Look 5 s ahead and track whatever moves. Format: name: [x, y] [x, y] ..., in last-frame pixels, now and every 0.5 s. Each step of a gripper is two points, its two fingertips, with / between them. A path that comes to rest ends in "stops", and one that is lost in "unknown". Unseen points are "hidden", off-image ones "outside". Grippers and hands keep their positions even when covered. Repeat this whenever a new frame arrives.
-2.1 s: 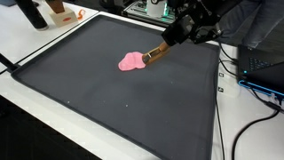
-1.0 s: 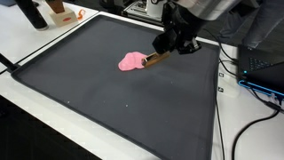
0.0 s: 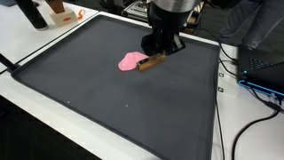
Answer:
wooden roller: [152, 60] [143, 67] [132, 59] [126, 45] [126, 37] [126, 28] [124, 25] [118, 28] [111, 32] [105, 37] [101, 41]
gripper: [154, 40]/[161, 51] [142, 45]/[149, 57] [126, 33]/[135, 44] [116, 6]/[127, 14] outside outside outside [99, 4]/[110, 4] [91, 14]/[98, 11] [87, 20]/[94, 16] [82, 24]/[89, 21]

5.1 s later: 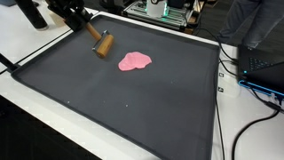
wooden roller: [101, 42] [99, 43] [100, 45] [102, 46] [103, 40] [103, 33] [109, 22] [123, 12] [130, 8] [133, 14] [135, 22]
gripper: [82, 24]/[89, 21] [80, 27]/[87, 23] [82, 29]/[88, 26] [84, 30]/[91, 26] [83, 25]/[92, 21] [82, 12]/[92, 7] outside outside outside outside outside

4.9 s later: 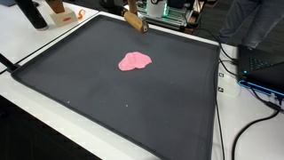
wooden roller: [135, 19] [137, 33] [136, 44] [136, 50] [135, 52] [130, 58] [128, 58] [130, 53] [132, 51] [135, 48] [129, 55]
gripper: outside [132, 15]/[141, 9] [130, 29]/[137, 23] [130, 37]/[135, 30] [129, 39]/[134, 32] [123, 43]/[129, 37] [120, 44]/[126, 38] [121, 40]/[127, 33] [122, 40]/[127, 32] [126, 39]/[130, 30] [121, 41]/[127, 34]

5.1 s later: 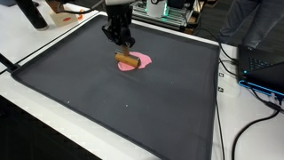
wooden roller: [127, 57] [128, 55] [129, 54] [131, 51] [133, 49] [132, 46] [127, 40] [123, 30] [120, 26] [117, 21] [106, 27]
gripper: [118, 44]/[124, 37] [116, 46]/[122, 39] [120, 42]/[125, 34] [122, 41]/[127, 32] [126, 39]/[130, 30] [123, 37]/[128, 29] [115, 20]/[123, 13] [104, 5]/outside [105, 6]/[117, 0] [95, 2]/outside [82, 9]/outside

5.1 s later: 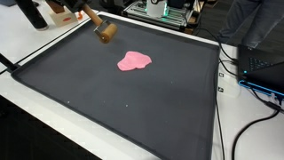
wooden roller: [103, 28] [101, 36] [99, 42] [97, 46] [97, 47] [97, 49] [99, 49] [109, 49] [123, 50] [133, 52] [137, 53]
gripper: [81, 11]/[88, 2] [81, 19]/[87, 12] [79, 26]/[85, 20] [79, 30]/[85, 24] [79, 32]/[84, 27] [79, 33]/[85, 28] [80, 34]/[87, 29] [86, 32]/[95, 27] [104, 31]/[115, 26] [110, 33]/[121, 27] [112, 34]/[123, 28]

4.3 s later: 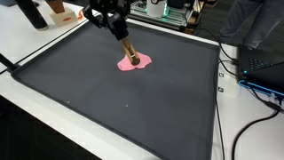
wooden roller: [131, 52] [135, 53] [139, 54] [142, 55] [147, 55] [150, 55] [152, 56] [153, 55] [155, 54] [155, 51] [154, 47]
gripper: [112, 32]/[124, 27] [110, 33]/[121, 27] [121, 36]/[132, 30] [143, 39]/[150, 33] [154, 41]/[159, 35] [160, 43]/[163, 37] [164, 43]/[166, 37] [166, 43]/[168, 37] [168, 41]/[169, 35] [168, 36]/[169, 30] [164, 29]/[166, 25]

